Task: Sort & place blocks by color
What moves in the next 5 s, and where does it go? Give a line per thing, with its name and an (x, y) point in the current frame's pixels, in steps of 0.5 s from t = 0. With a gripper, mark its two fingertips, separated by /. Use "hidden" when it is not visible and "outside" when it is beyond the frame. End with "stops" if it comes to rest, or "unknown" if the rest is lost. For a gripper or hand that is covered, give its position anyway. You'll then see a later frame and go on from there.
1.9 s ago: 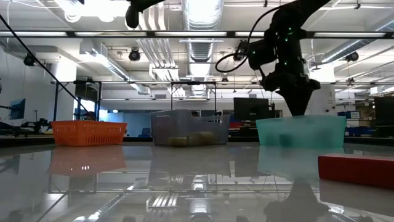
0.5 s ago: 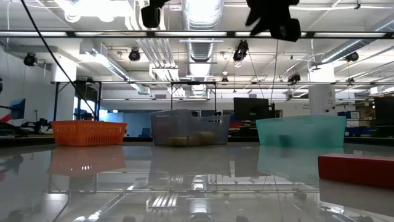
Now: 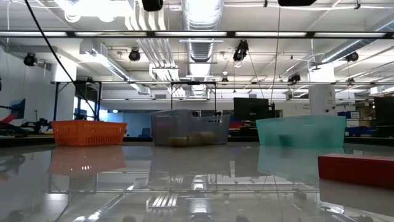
red block: (364, 171) (364, 171) (364, 171) (364, 171) (364, 171) (326, 77) hidden hidden hidden hidden hidden
robot's right gripper: outside outside outside outside outside (359, 99)/(359, 108) outside outside outside outside outside

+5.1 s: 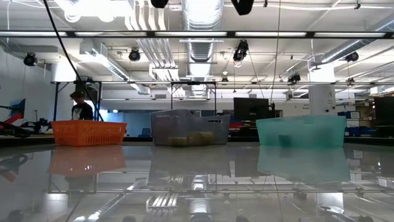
robot's left gripper: outside outside outside (118, 86)/(126, 84) (100, 116)/(107, 116) (95, 120)/(104, 120) (121, 78)/(127, 71) (116, 7)/outside (102, 57)/(96, 48) (99, 66)/(93, 58) (97, 48)/(91, 39)
robot's right gripper: outside outside outside outside/(223, 13) outside/(223, 14) outside/(223, 15) (223, 10)/(224, 26) (229, 14)/(229, 30) (237, 13)/(238, 30) (257, 46)/(258, 59) (293, 13)/(289, 30)

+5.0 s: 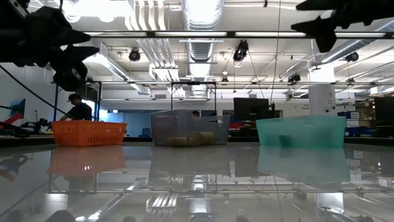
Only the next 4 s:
robot's left gripper: (97, 48)/(91, 39) (110, 51)/(108, 44) (101, 30)/(98, 22) stops
robot's right gripper: (293, 13)/(289, 30) (309, 24)/(303, 41) (312, 51)/(304, 65) (311, 55)/(304, 69) stops

